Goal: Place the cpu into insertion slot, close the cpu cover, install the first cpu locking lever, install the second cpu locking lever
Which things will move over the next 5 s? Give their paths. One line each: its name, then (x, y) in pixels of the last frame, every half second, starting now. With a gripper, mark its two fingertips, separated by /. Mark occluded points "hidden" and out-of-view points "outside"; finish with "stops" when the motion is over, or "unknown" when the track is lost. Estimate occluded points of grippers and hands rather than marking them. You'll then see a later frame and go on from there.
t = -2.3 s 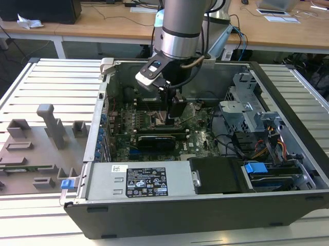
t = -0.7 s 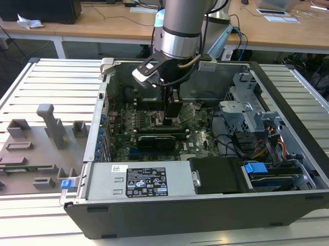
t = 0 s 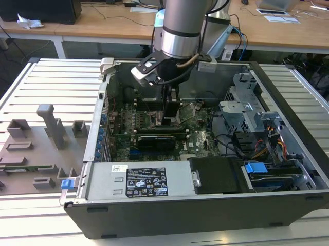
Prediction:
square silver CPU: (164, 118) (164, 116) (164, 113) (163, 108) (163, 107) (163, 106) (163, 106) (163, 106) (163, 106) (164, 108) (164, 109)
gripper: (166, 124)/(165, 114) (166, 123)/(164, 112) (165, 119)/(164, 109) (165, 114)/(164, 104) stops

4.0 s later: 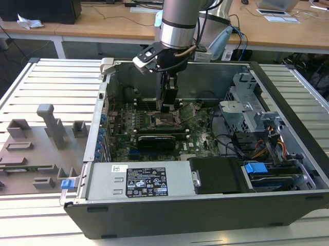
square silver CPU: (163, 106) (164, 108) (164, 109) (164, 110) (165, 111) (168, 111) (170, 111) (168, 112) stops
gripper: (165, 112)/(164, 103) (165, 113)/(164, 103) (165, 114)/(164, 104) (165, 117)/(164, 107) (165, 117)/(164, 107) (170, 117)/(168, 107) (172, 117)/(170, 107) (169, 118)/(168, 108) stops

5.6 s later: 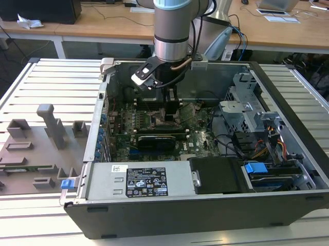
gripper: (169, 120)/(167, 110) (168, 121)/(166, 111) (167, 121)/(166, 111) (165, 123)/(163, 113) stops

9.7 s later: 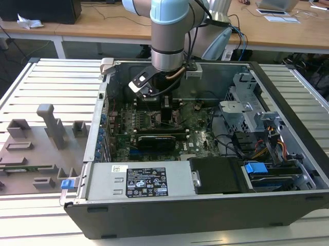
gripper: (165, 126)/(164, 114) (165, 124)/(164, 113) (165, 120)/(164, 114) (165, 114)/(165, 114) (165, 112)/(165, 112) (165, 111)/(165, 111) (165, 110)/(165, 110) (166, 109)/(166, 109) (166, 108)/(166, 107) (166, 105)/(166, 105) (167, 101)/(167, 101)

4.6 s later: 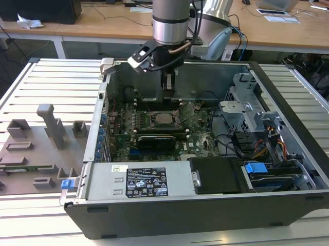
gripper: (166, 105)/(166, 105) (167, 100)/(167, 100) (167, 100)/(167, 100) (167, 100)/(167, 100) (167, 100)/(167, 100) (168, 100)/(168, 100) (175, 100)/(175, 100) (179, 100)/(179, 100) (185, 100)/(185, 100) (189, 100)/(189, 100) (193, 100)/(193, 100)

